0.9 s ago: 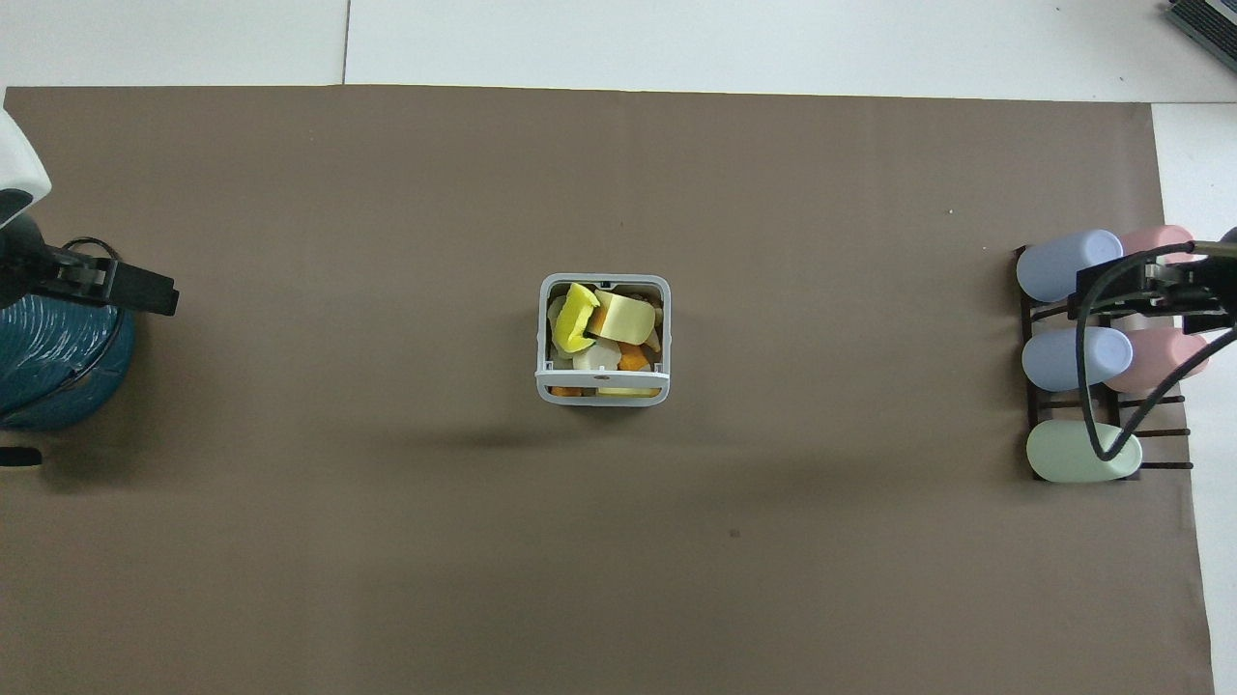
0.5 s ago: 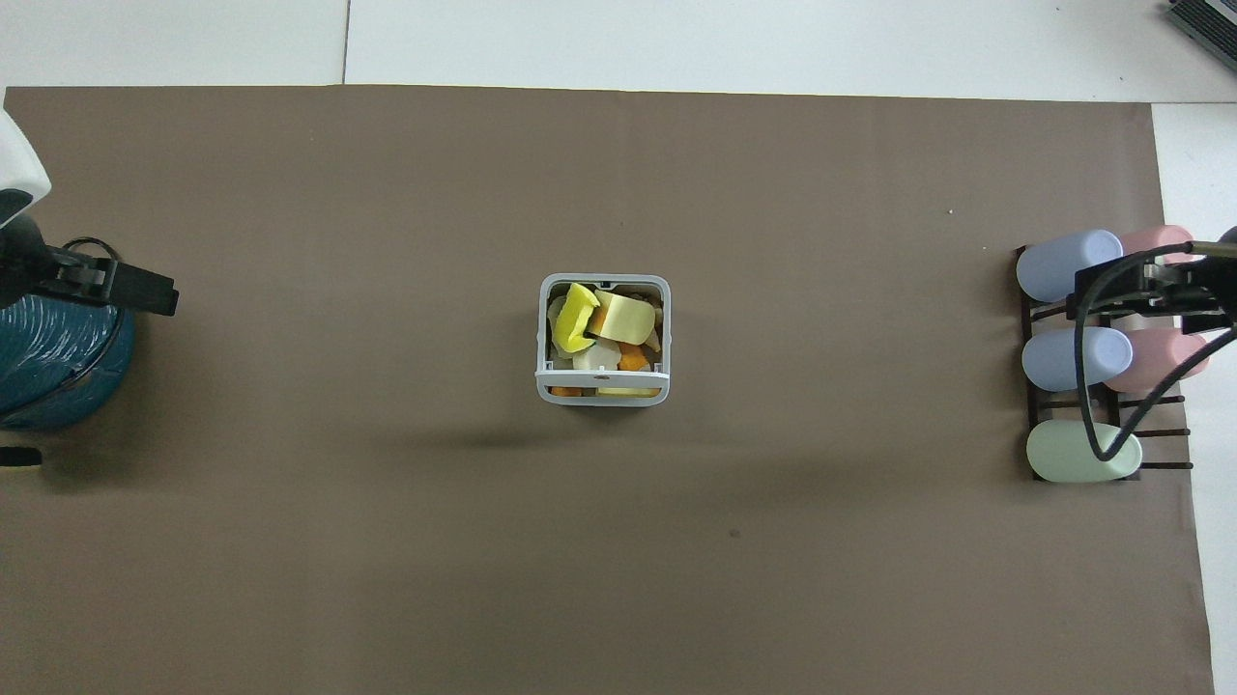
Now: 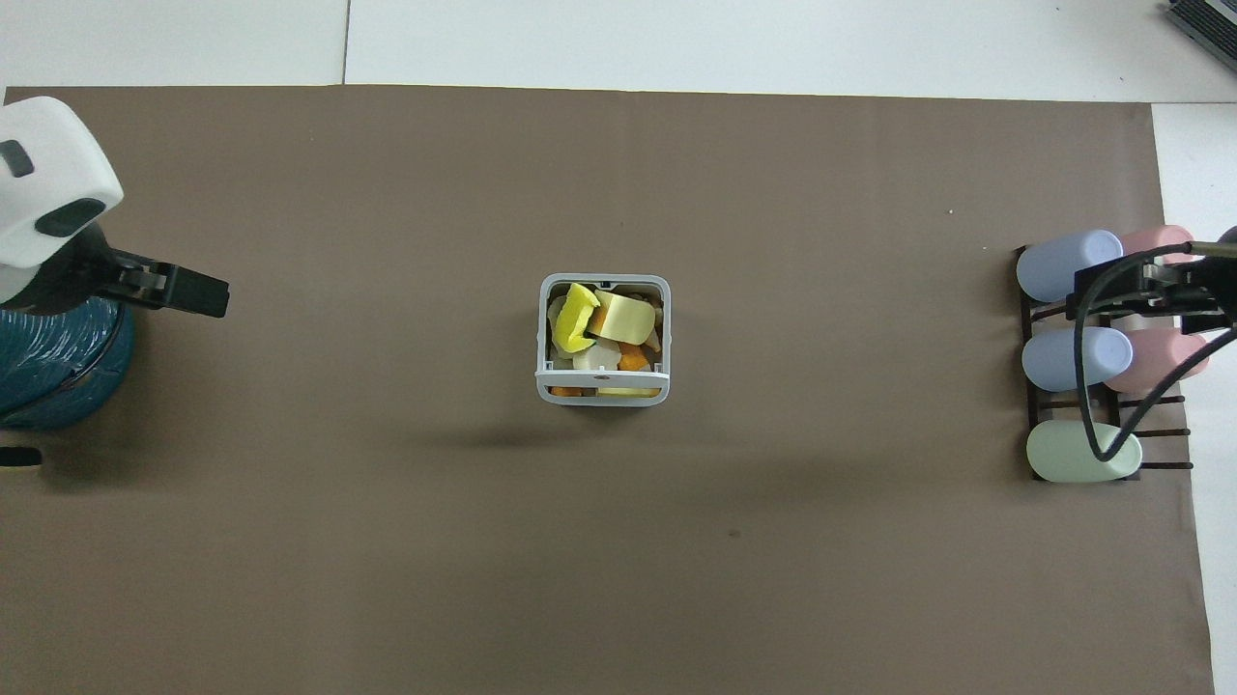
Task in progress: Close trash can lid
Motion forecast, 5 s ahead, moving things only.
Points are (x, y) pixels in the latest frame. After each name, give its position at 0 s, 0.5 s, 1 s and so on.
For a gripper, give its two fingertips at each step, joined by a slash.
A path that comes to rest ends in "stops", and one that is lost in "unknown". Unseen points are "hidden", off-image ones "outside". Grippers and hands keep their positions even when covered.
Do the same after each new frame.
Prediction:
white trash can lid: (603, 380) (603, 380) (603, 380) (604, 370) (605, 350) stops
robot's left gripper: (216, 301)/(111, 281) (410, 346)/(315, 327) (536, 395)/(456, 384) (573, 375)/(571, 375) (583, 325)/(582, 325) (600, 316)/(599, 316) (596, 322)/(594, 322) (546, 323)/(540, 324) (384, 300)/(311, 296) (214, 284)/(112, 278) (142, 297)/(36, 288)

